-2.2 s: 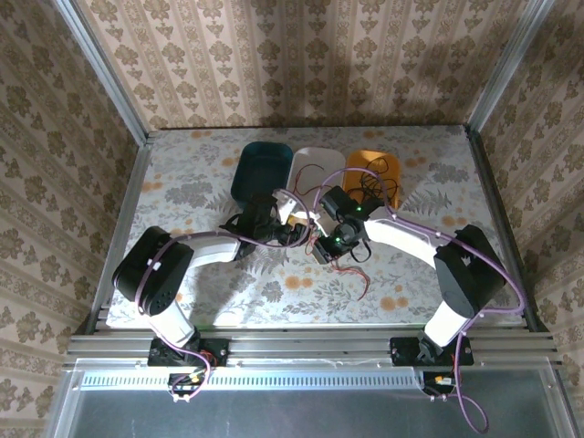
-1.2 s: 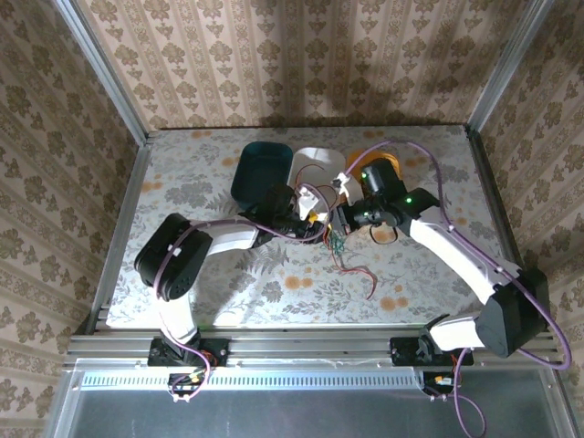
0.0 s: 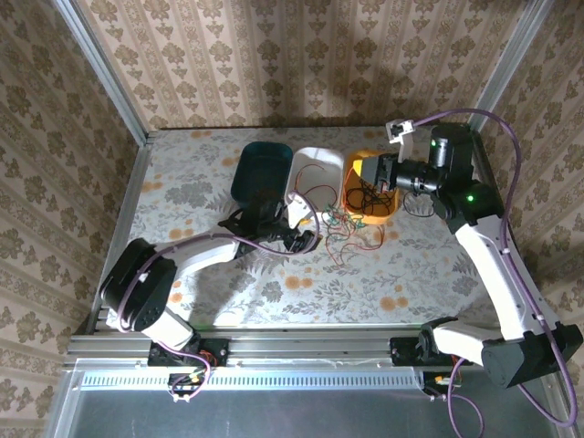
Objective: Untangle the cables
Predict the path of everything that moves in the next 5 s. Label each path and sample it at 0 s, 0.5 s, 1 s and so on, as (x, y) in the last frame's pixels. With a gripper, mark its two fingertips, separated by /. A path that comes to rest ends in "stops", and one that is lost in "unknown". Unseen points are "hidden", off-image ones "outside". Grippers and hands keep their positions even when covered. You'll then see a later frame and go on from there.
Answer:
red cable: (351, 224) (349, 226) (349, 227) (353, 219) (358, 212) (352, 218) (343, 225) (337, 228) (328, 230) stops
red cable: (360, 235) (360, 234) (360, 234) (360, 232) (361, 231) (359, 230) (356, 229) (354, 227) (350, 224) (346, 221) (346, 220)
green cable: (342, 223) (338, 224) (338, 225) (334, 219) (331, 213) (326, 212) (320, 209) (317, 207) (317, 202) (318, 203) (320, 207)
green cable: (341, 224) (337, 225) (337, 226) (334, 220) (331, 214) (326, 213) (320, 210) (317, 208) (317, 203) (318, 204) (320, 208)
green cable: (345, 221) (340, 222) (340, 223) (335, 217) (331, 211) (326, 209) (319, 207) (317, 204) (316, 199) (317, 200) (319, 203)
robot's left gripper: (310, 221)/(321, 238) (318, 212)/(328, 233) (321, 205)/(330, 227) (326, 221)/(326, 222) (322, 213)/(323, 215) (311, 220)/(312, 222) (310, 214)/(311, 215) (307, 213)/(308, 214) (309, 207)/(310, 208) (311, 210)/(312, 211) (312, 211)/(313, 212)
robot's right gripper: (355, 164)/(355, 164) (345, 173)/(345, 173) (341, 177)/(341, 177) (360, 165)/(361, 165) (423, 168)/(424, 169) (328, 243)/(331, 242) (354, 225)/(371, 220) (402, 213)/(420, 221) (343, 229)/(359, 233) (329, 239)/(345, 236) (324, 243)/(332, 240)

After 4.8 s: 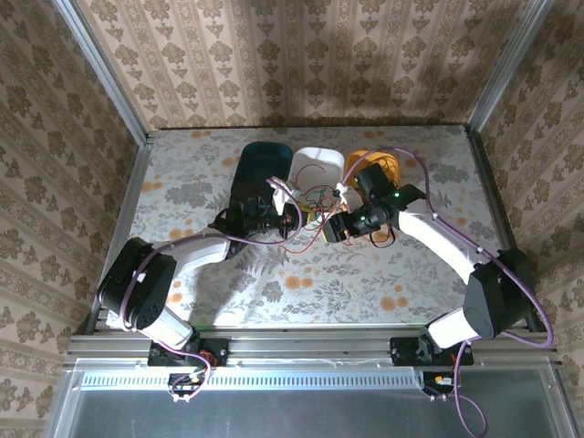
red cable: (324, 230) (334, 227) (350, 216) (363, 218) (365, 216) (350, 193) (347, 165) (332, 152) (322, 158) (317, 184) (316, 185)
red cable: (345, 220) (349, 220) (357, 219) (369, 222) (381, 229) (391, 241) stops
green cable: (318, 204) (322, 210) (327, 211) (363, 214) (397, 223) (407, 237) (407, 237) (407, 237) (407, 237) (407, 237) hidden
green cable: (318, 205) (321, 211) (326, 212) (362, 215) (393, 225) (401, 241) stops
green cable: (318, 202) (321, 206) (327, 208) (364, 213) (397, 222) (406, 237) (406, 237) (406, 237) (406, 237) (406, 237) hidden
robot's left gripper: (312, 211)/(313, 212) (311, 213)/(312, 215) (317, 212)/(317, 213) (320, 221)/(321, 222) (300, 238)/(310, 250) (311, 210)/(323, 226) (283, 206)/(301, 215) (270, 199)/(291, 206) (262, 206)/(284, 212) stops
robot's right gripper: (326, 236)/(342, 231) (351, 225)/(352, 225) (392, 186)/(393, 186) (396, 187)/(397, 187) (372, 185)/(373, 185) (359, 191)/(360, 191) (351, 143)/(352, 143) (321, 110)/(322, 110) (315, 150)/(316, 150) (323, 169)/(324, 169) (317, 189)/(318, 189)

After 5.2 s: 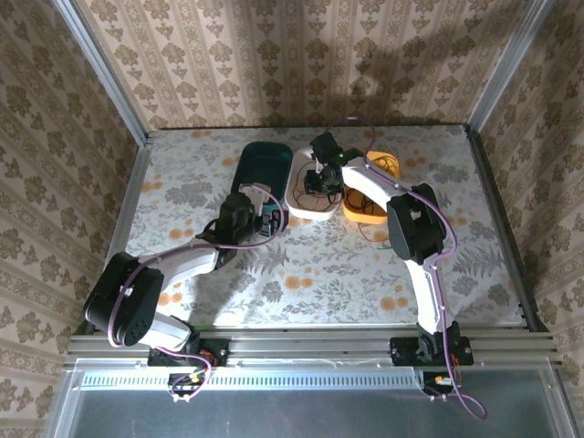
red cable: (391, 241) (391, 241) (391, 241) (392, 242) (395, 221) (390, 205) (374, 196) (349, 182) (289, 155) (285, 152) (298, 151)
green cable: hidden (407, 237) (407, 237) (406, 236) (406, 212) (400, 200) (409, 215) (420, 230) (430, 241) (430, 237) (427, 231)
green cable: (401, 241) (401, 241) (401, 241) (400, 241) (402, 216) (397, 204) (399, 216) (392, 232) (373, 235) stops
green cable: hidden (406, 237) (406, 237) (405, 237) (406, 213) (400, 201) (401, 213) (401, 225) (405, 215) stops
robot's left gripper: (263, 205)/(285, 211) (282, 197)/(303, 207) (336, 199)/(351, 215) (363, 210)/(373, 228) (369, 213)/(378, 229) (374, 215)/(375, 216) (356, 194)/(357, 195) (309, 155)/(309, 155) (268, 134)/(269, 134) (274, 118)/(275, 119) (293, 116)/(293, 116)
robot's right gripper: (311, 190)/(321, 190) (354, 169)/(371, 171) (420, 243)/(432, 255) (422, 250)/(422, 250) (422, 223)/(422, 223) (416, 210)/(417, 210) (429, 236)/(430, 236) (445, 256)/(445, 256) (452, 267)/(452, 267) (450, 264)/(450, 265) (446, 258)/(446, 259)

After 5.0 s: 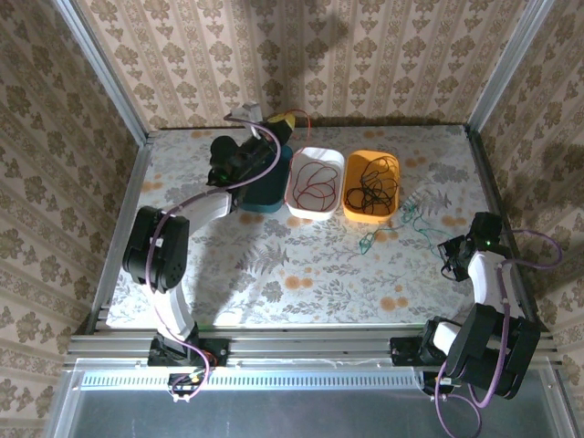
red cable: (298, 151) (294, 176) (296, 190) (303, 151) (315, 172) (314, 177) stops
green cable: (427, 231) (427, 230) (427, 229) (426, 227) (422, 224) (420, 218) (417, 212) (378, 187) (360, 177) (337, 171) (292, 158)
robot's left gripper: (293, 116)/(293, 116) (285, 150)/(286, 150) (275, 157)/(275, 157) (292, 125)/(293, 125) (301, 160)/(301, 160) (306, 175)/(307, 175) (296, 167)/(319, 162) (322, 155)/(335, 159) (328, 177)/(334, 180) (330, 178)/(330, 179) (274, 154)/(274, 154)
robot's right gripper: (446, 258)/(446, 259) (445, 257)/(445, 258) (443, 257)/(444, 258) (443, 254)/(443, 255) (441, 249)/(441, 249) (439, 245)/(439, 246) (442, 238)/(442, 238) (403, 196)/(404, 197) (380, 183)/(381, 183) (374, 185)/(374, 185) (355, 179)/(369, 183)

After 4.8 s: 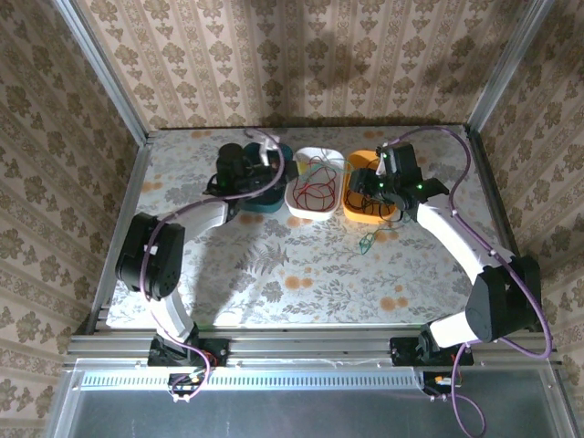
green cable: (324, 167) (273, 159) (268, 168) stops
green cable: (373, 238) (373, 238) (373, 238) (373, 238) (373, 238) (372, 234) (368, 224) (365, 215) (360, 206) (359, 202) (357, 199)
robot's left gripper: (306, 165)/(306, 165) (257, 152)/(257, 151) (249, 161)/(267, 153) (319, 177)/(338, 194) (356, 229)/(365, 247) (364, 229)/(370, 239) (365, 232)/(365, 233) (361, 200)/(362, 200) (353, 197)/(353, 198) (344, 201)/(344, 202) (304, 173)/(304, 174)
robot's right gripper: (353, 181)/(367, 185) (363, 177)/(377, 182) (372, 190)/(387, 195) (391, 218)/(406, 225) (406, 227)/(415, 234) (406, 226)/(415, 233) (403, 224)/(410, 231) (373, 208)/(382, 214) (367, 206)/(375, 211) (372, 209)/(373, 210) (396, 209)/(397, 210)

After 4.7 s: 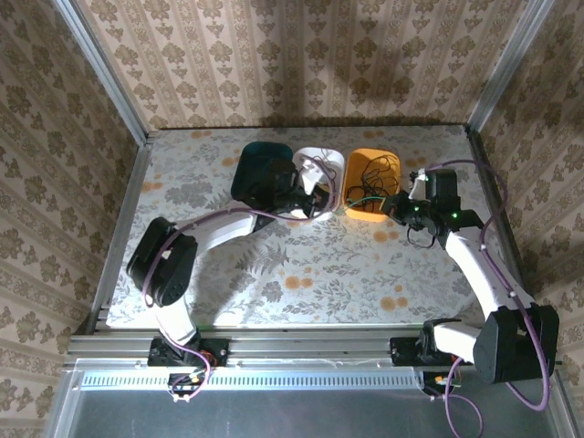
green cable: (360, 201) (354, 197) (348, 194) (321, 183) (288, 170) (269, 164) (269, 167) stops
robot's left gripper: (332, 194)/(332, 194) (305, 174)/(306, 174) (327, 183)/(327, 183) (317, 174)/(318, 174) (257, 151)/(258, 151) (241, 159)/(241, 159) (249, 165)/(249, 165) (249, 173)/(249, 173) (246, 174)/(267, 171) (243, 158)/(267, 157) (254, 173)/(277, 172)
robot's right gripper: (383, 206)/(383, 206) (394, 208)/(394, 208) (371, 202)/(371, 202) (362, 192)/(373, 199) (391, 171)/(402, 180) (388, 182)/(399, 191) (388, 187)/(400, 197) (390, 189)/(402, 198) (390, 189)/(404, 199) (408, 207)/(421, 220) (409, 212)/(421, 222)

